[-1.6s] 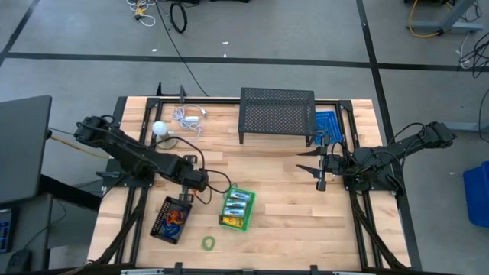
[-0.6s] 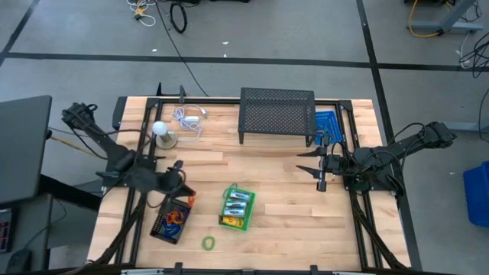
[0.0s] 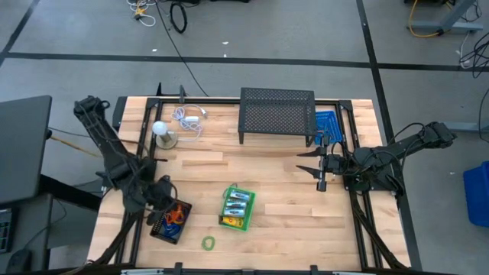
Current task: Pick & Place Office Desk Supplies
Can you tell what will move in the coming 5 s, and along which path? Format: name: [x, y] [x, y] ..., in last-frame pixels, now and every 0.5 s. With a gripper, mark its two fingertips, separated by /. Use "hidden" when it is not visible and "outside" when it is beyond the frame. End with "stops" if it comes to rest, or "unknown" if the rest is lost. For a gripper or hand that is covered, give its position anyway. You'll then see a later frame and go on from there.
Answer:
robot's left gripper: [179, 208]/[179, 209] [174, 214]/[174, 214] [171, 217]/[171, 220] [171, 211]/[172, 221] [181, 212]/[181, 225] [199, 208]/[197, 221] [208, 220]/[206, 233] [207, 224]/[206, 236] [209, 226]/[208, 238] [210, 232]/[209, 245] [211, 232]/[210, 242]

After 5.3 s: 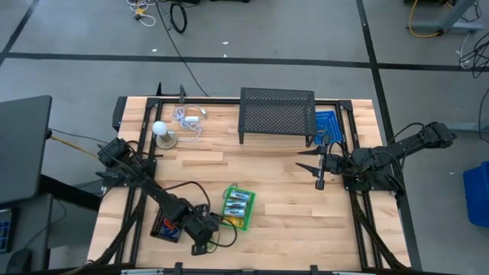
robot's left gripper: [210, 233]/[210, 239] [208, 238]/[208, 243] [209, 237]/[209, 237] [208, 230]/[208, 230] [203, 221]/[203, 221] [178, 210]/[178, 211] [172, 213]/[172, 213] [176, 217]/[176, 217] [176, 214]/[177, 220] [190, 196]/[194, 210] [210, 195]/[213, 208]
robot's right gripper: [296, 163]/[297, 153] [296, 163]/[297, 153] [296, 162]/[297, 152] [296, 162]/[297, 152] [296, 162]/[297, 152] [296, 162]/[297, 152] [296, 162]/[297, 152] [296, 162]/[297, 152] [296, 163]/[297, 153] [292, 171]/[293, 161] [284, 190]/[282, 180]

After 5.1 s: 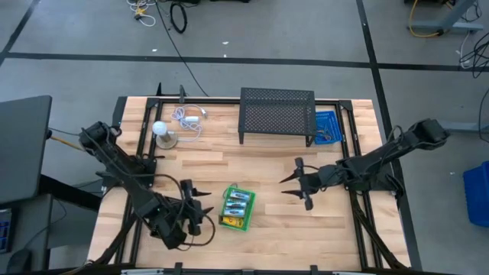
green basket of batteries: [237, 209] [237, 209] [237, 209] [237, 209] [237, 209] [237, 209] [237, 207] [238, 202] [244, 198] [248, 191] [247, 188]
robot's left gripper: [211, 193]/[213, 207] [213, 189]/[211, 203] [206, 174]/[205, 186] stops
robot's right gripper: [282, 192]/[280, 183] [278, 196]/[276, 187] [270, 205]/[266, 196] [261, 213]/[256, 206] [258, 212]/[252, 205] [256, 212]/[250, 207] [253, 209]/[250, 206] [253, 205]/[252, 204] [259, 202]/[258, 202] [261, 195]/[261, 194] [259, 192]/[259, 192]

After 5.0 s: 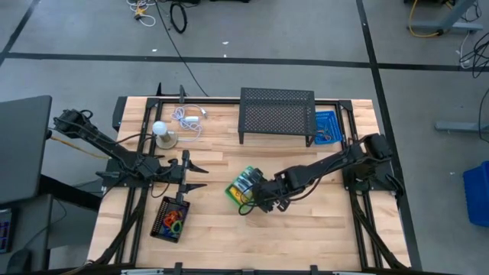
green basket of batteries: [247, 188] [248, 188] [250, 185] [250, 183] [252, 183] [259, 186] stops
robot's right gripper: [259, 192]/[259, 192] [260, 192]/[260, 192] [263, 189]/[263, 189] [262, 187]/[262, 187] [262, 188]/[262, 188] [271, 195]/[271, 195] [271, 194]/[269, 192] [269, 194]/[268, 191] [264, 191]/[263, 186] [271, 211]/[269, 196] [271, 214]/[271, 210]

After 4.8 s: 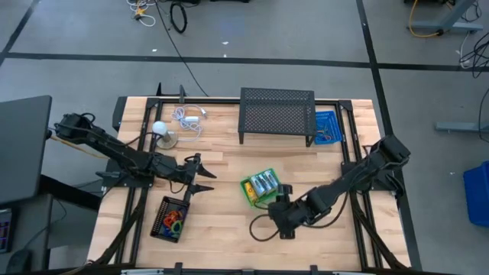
green basket of batteries: [261, 187] [261, 187] [261, 187] [263, 186] [264, 181] [268, 176] stops
robot's right gripper: [272, 217]/[272, 206] [272, 208]/[272, 208] [275, 197]/[275, 197] [279, 189]/[279, 189] [280, 175]/[280, 175] [288, 169]/[288, 169] [288, 178]/[288, 178] [279, 202]/[279, 198] [267, 202]/[268, 191] [265, 201]/[265, 191] [265, 197]/[265, 189]

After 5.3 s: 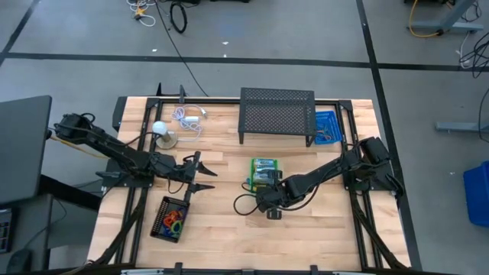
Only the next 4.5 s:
green basket of batteries: [264, 176] [268, 174] [271, 172] [270, 165] [273, 142] [275, 120] [277, 108] stops
robot's right gripper: [266, 195]/[266, 194] [270, 192]/[270, 192] [274, 190]/[274, 190] [273, 182]/[273, 182] [275, 161]/[275, 161] [278, 140]/[278, 140] [281, 122]/[281, 122] stops

